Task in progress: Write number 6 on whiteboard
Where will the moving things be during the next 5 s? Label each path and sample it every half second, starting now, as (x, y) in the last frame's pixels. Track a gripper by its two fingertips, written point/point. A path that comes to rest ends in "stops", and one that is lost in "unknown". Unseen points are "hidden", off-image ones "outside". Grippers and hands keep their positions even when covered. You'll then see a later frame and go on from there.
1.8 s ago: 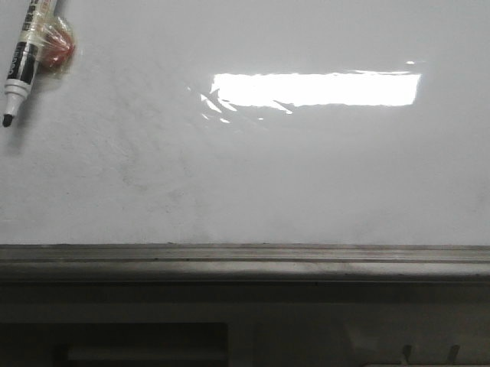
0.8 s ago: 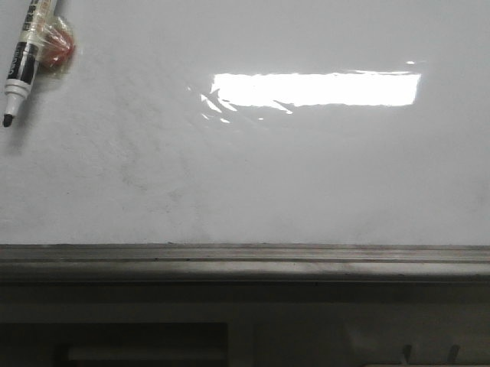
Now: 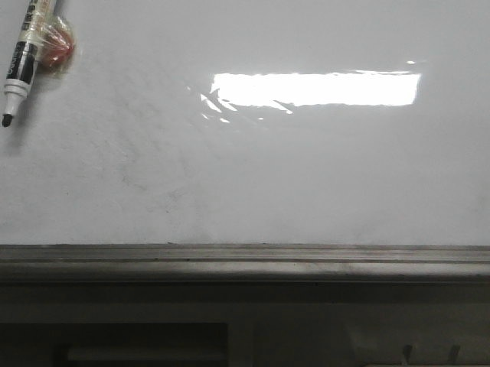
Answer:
black whiteboard marker with taped red magnet: (34, 37) (34, 37) (34, 37) (34, 34) (31, 19) (21, 70) (70, 115) (96, 64) (100, 46) (127, 33) (236, 0)
left gripper: outside outside outside (33, 60)/(22, 65) (37, 48)/(20, 53) (20, 108)/(7, 99) (60, 160)/(47, 120) (91, 111)/(72, 64) (98, 91)/(77, 41) (102, 84)/(79, 32) outside
right gripper: outside outside outside outside outside outside (285, 55)/(274, 32) (215, 55)/(204, 33) (175, 45)/(159, 21) (153, 35)/(132, 9) outside

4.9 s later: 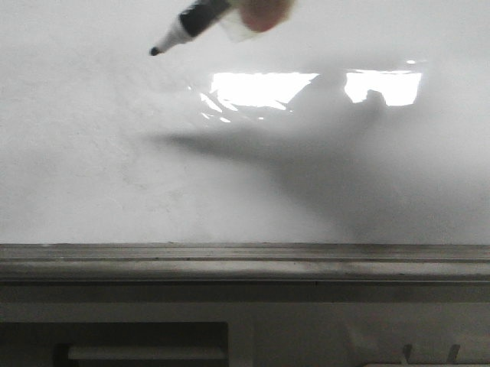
black whiteboard marker with taped red magnet: (236, 0) hidden hidden hidden (242, 27) (238, 43) (224, 41) (216, 39) (217, 40) (184, 9) hidden
left gripper: outside outside outside outside outside (6, 50)/(11, 6) (120, 67)/(108, 44) (195, 88)/(175, 68) (195, 104)/(177, 67) (173, 54)/(162, 17) outside
right gripper: outside outside outside outside (289, 23)/(267, 5) (293, 35)/(267, 6) (282, 30)/(257, 5) (278, 26)/(255, 5) (279, 26)/(257, 6) (297, 34)/(277, 6) outside

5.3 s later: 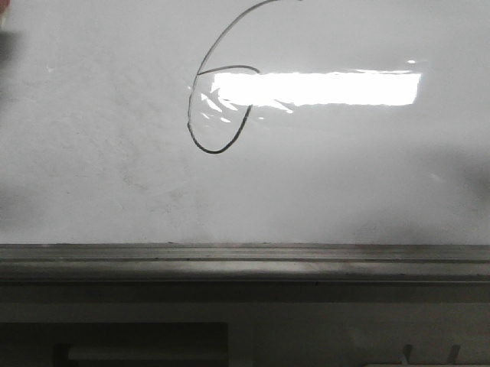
left gripper: outside (44, 52)/(24, 55) (51, 52)/(26, 54) (62, 28)/(37, 24) outside outside outside outside outside outside outside

